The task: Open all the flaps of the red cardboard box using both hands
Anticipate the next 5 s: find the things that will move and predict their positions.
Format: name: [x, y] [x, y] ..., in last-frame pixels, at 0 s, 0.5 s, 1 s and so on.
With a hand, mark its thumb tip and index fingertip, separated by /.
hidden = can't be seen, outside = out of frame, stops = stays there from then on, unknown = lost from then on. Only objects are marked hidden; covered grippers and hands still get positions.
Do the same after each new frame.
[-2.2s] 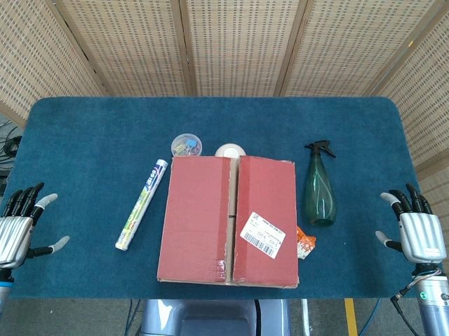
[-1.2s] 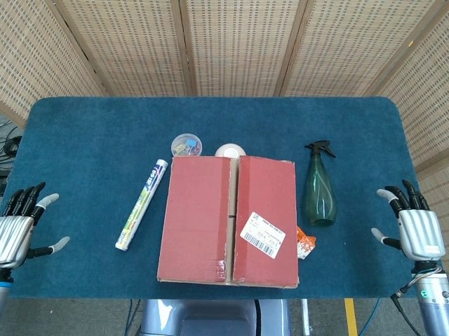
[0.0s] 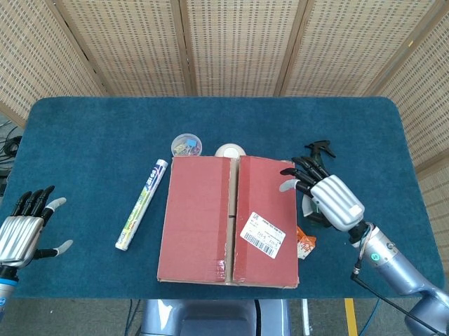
red cardboard box: [229, 222] [229, 222] [229, 222] [229, 222] [229, 222] [230, 221] [230, 221] [230, 220] [230, 221] [235, 221] [245, 220]
right robot hand: [306, 197]/[281, 189] [270, 202]/[247, 198] [251, 205]/[230, 203] [247, 205]/[227, 204] [248, 203]/[233, 205] [254, 201]/[240, 203] [262, 196]/[247, 198] [271, 189]/[257, 190] [285, 182]/[270, 181] [308, 172]/[294, 170] [333, 163]/[319, 161]

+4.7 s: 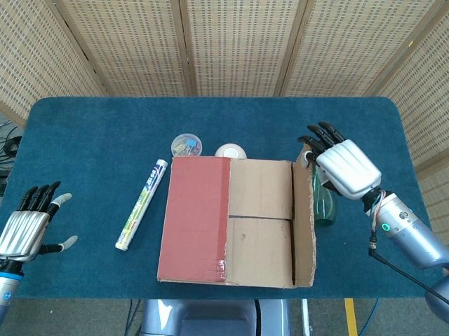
red cardboard box: [238, 220] [249, 220] stops
left robot hand: [76, 237]/[70, 195] [78, 237]/[72, 195] [79, 236]/[74, 194] [97, 233]/[102, 190] [146, 235]/[165, 194] [189, 247]/[218, 206] [236, 260]/[255, 223] [239, 260]/[247, 231] [234, 258]/[232, 234] [230, 254]/[226, 229] [217, 246]/[213, 220]
right robot hand: [317, 168]/[304, 166] [343, 160]/[329, 158] [363, 165]/[349, 163] [374, 171]/[355, 155] [373, 182]/[355, 156] [377, 195]/[362, 167] [384, 201]/[372, 172] [389, 202]/[377, 173] [391, 202]/[379, 173] [391, 201]/[380, 172] [388, 200]/[377, 171]

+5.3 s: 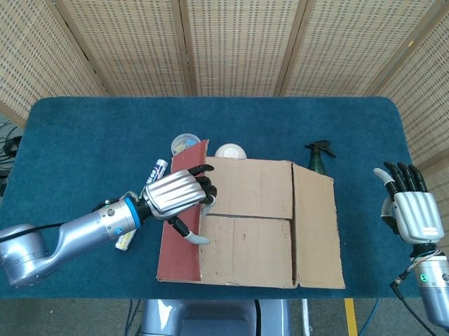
red cardboard box: [250, 220] [250, 220] [234, 220] [220, 220] [229, 223] stops
left robot hand: [208, 242]/[203, 214] [187, 236]/[180, 209] [153, 233]/[145, 208] [123, 230]/[115, 204] [122, 224]/[126, 188] [155, 223]/[167, 171] [177, 221]/[188, 171] [189, 217]/[199, 169] [194, 213]/[203, 164] [189, 202]/[198, 149] [182, 179]/[187, 123]
right robot hand: [386, 199]/[375, 170] [382, 198]/[371, 169] [378, 197]/[366, 169] [375, 198]/[362, 170] [375, 201]/[362, 174] [373, 200]/[361, 173] [370, 202]/[358, 175] [371, 204]/[359, 176] [374, 204]/[362, 177] [376, 203]/[364, 176] [377, 203]/[366, 175]

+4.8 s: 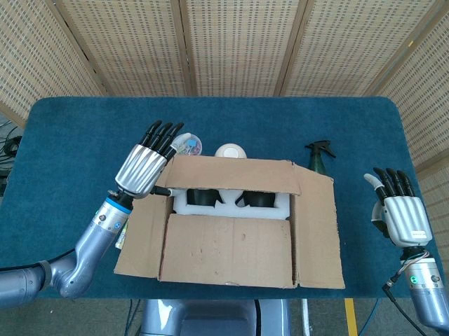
red cardboard box: [231, 222] [231, 218] [231, 209] [231, 205] [231, 209] [231, 212] stops
left robot hand: [182, 192]/[190, 135] [181, 159]/[182, 104] [187, 144]/[188, 91] [184, 143]/[183, 91] [176, 137]/[172, 85] [180, 151]/[174, 115] [181, 174]/[176, 158] [182, 203]/[179, 189] [187, 225]/[184, 206] [192, 232]/[189, 212] [193, 233]/[191, 215]
right robot hand: [377, 203]/[365, 176] [379, 202]/[367, 175] [381, 203]/[369, 175] [383, 204]/[371, 175] [382, 204]/[370, 175] [383, 204]/[372, 175] [382, 205]/[371, 176] [382, 205]/[371, 177] [385, 206]/[373, 178] [387, 207]/[376, 178] [389, 206]/[378, 177]

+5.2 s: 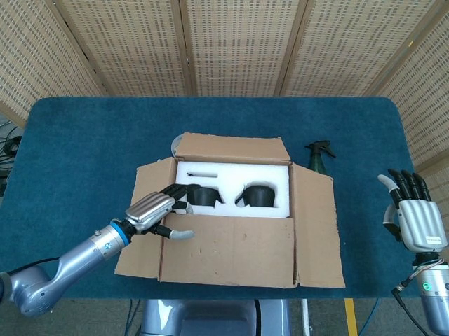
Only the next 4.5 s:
red cardboard box: [231, 213] [231, 213] [231, 213] [230, 221] [230, 232] stops
left robot hand: [194, 234]/[192, 216] [192, 233]/[194, 225] [181, 245]/[197, 253] [159, 276]/[186, 301] [142, 302]/[168, 329] [135, 289]/[159, 296] [128, 255]/[144, 237] [100, 227]/[97, 203] [75, 233]/[63, 208] [65, 242]/[52, 218]
right robot hand: [389, 206]/[379, 176] [385, 206]/[374, 177] [381, 205]/[370, 176] [379, 204]/[368, 176] [377, 205]/[366, 176] [377, 205]/[367, 177] [378, 206]/[368, 177] [375, 207]/[366, 179] [373, 211]/[364, 182] [376, 213]/[368, 183]

